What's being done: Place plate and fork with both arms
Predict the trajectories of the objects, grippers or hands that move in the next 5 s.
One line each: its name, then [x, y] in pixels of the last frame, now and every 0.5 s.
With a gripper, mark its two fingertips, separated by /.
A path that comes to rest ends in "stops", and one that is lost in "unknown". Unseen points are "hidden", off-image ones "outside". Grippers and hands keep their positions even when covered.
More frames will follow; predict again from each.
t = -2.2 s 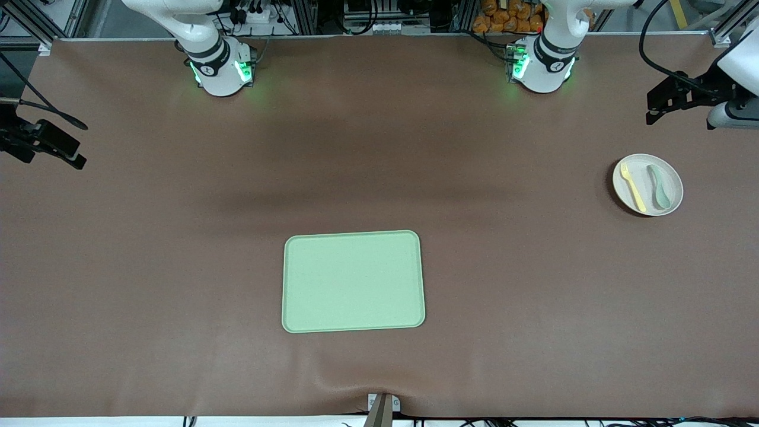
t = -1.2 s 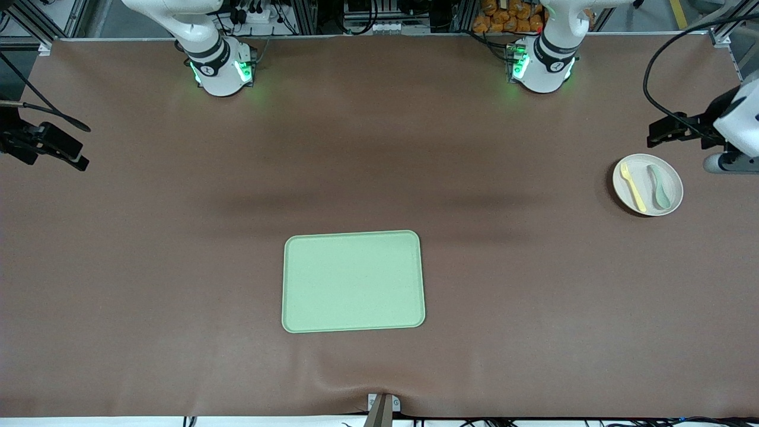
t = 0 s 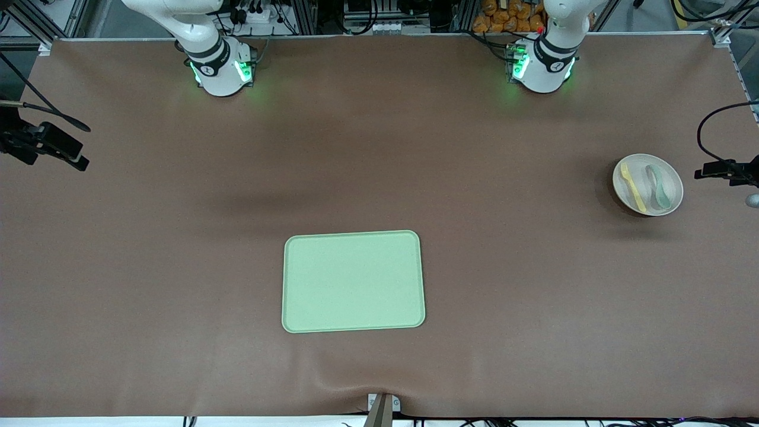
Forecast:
round off-white plate: [648, 185] [648, 185] [648, 185] [648, 185] [646, 186] [644, 198] [597, 218] [526, 240] [455, 262] [399, 277] [372, 281]
yellow fork: [633, 187] [633, 187] [633, 187] [633, 187] [632, 187] [631, 200] [584, 222] [513, 247] [442, 270] [387, 284] [363, 288]
pale green spoon: [659, 186] [659, 186] [659, 186] [659, 186] [658, 187] [659, 197] [613, 215] [543, 237] [473, 257] [414, 271] [386, 274]
robot's left gripper: [698, 176]/[731, 181] [689, 179]/[716, 182] [678, 182]/[703, 187] [671, 187]/[696, 191] [670, 195]/[679, 197] [677, 202]/[679, 203] [671, 226]/[672, 226] [596, 247]/[598, 247] [486, 260]/[488, 260] [431, 273]/[432, 272] [402, 272]/[404, 271]
robot's right gripper: [37, 161]/[85, 167] [37, 161]/[85, 167] [37, 161]/[85, 167] [37, 161]/[85, 167] [37, 161]/[85, 167] [37, 161]/[85, 167] [38, 161]/[85, 167] [39, 162]/[86, 167] [42, 164]/[89, 169] [58, 178]/[102, 184] [79, 198]/[121, 204]

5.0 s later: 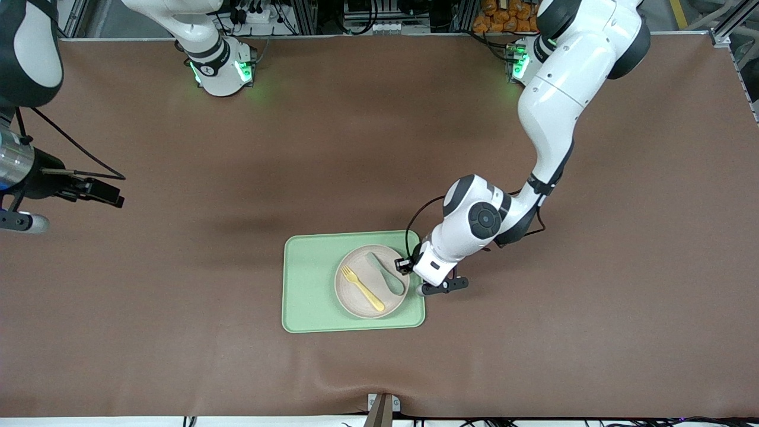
robot's left gripper: [403, 272]/[404, 271] [398, 273]/[406, 271] [396, 286]/[424, 278] [456, 276]/[491, 266] [551, 236]/[594, 231] [606, 188]/[655, 189] [658, 137]/[712, 139] [668, 119]/[723, 123] [666, 116]/[722, 122] [659, 115]/[715, 121] [660, 115]/[716, 121]
robot's right gripper: [78, 197]/[120, 202] [104, 217]/[144, 221] [134, 241]/[173, 244] [204, 263]/[241, 266] [296, 281]/[333, 273] [338, 285]/[367, 272] [346, 284]/[369, 272] [352, 288]/[369, 277] [352, 292]/[368, 282] stops

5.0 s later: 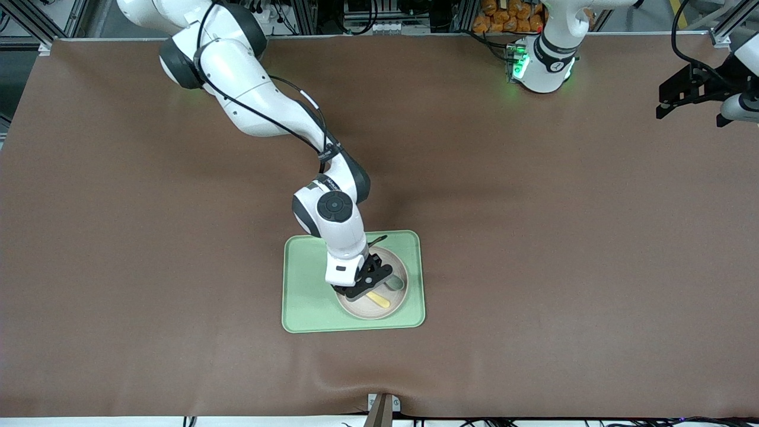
yellow fork: [364, 291] [365, 292] [365, 292] [354, 297] [339, 304] [311, 312] [312, 298] [312, 291] stops
robot's right gripper: [353, 294]/[368, 284] [361, 291]/[365, 288] [361, 291]/[365, 288] [359, 291]/[363, 288] [336, 300]/[341, 297] [306, 310]/[311, 308] [307, 295]/[313, 294] [308, 290]/[314, 289] [282, 293]/[311, 289] [222, 303]/[259, 302] [147, 261]/[189, 262]

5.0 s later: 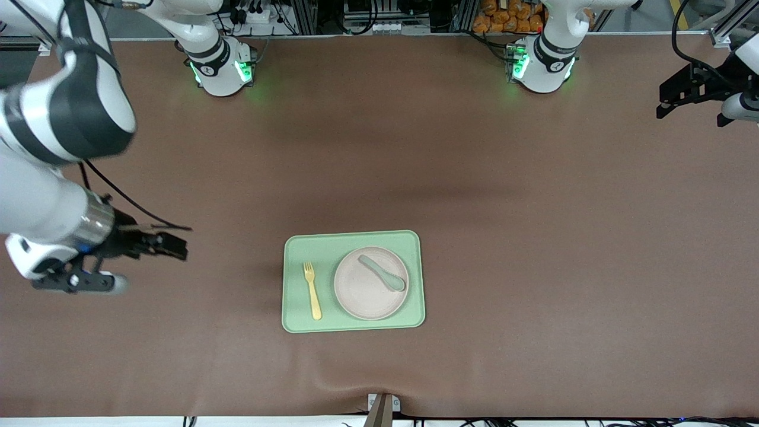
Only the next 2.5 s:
robot's right gripper: [142, 255]/[185, 257] [74, 190]/[121, 195] [83, 154]/[129, 157] [70, 162]/[117, 165] [64, 164]/[112, 168] [59, 163]/[110, 167]

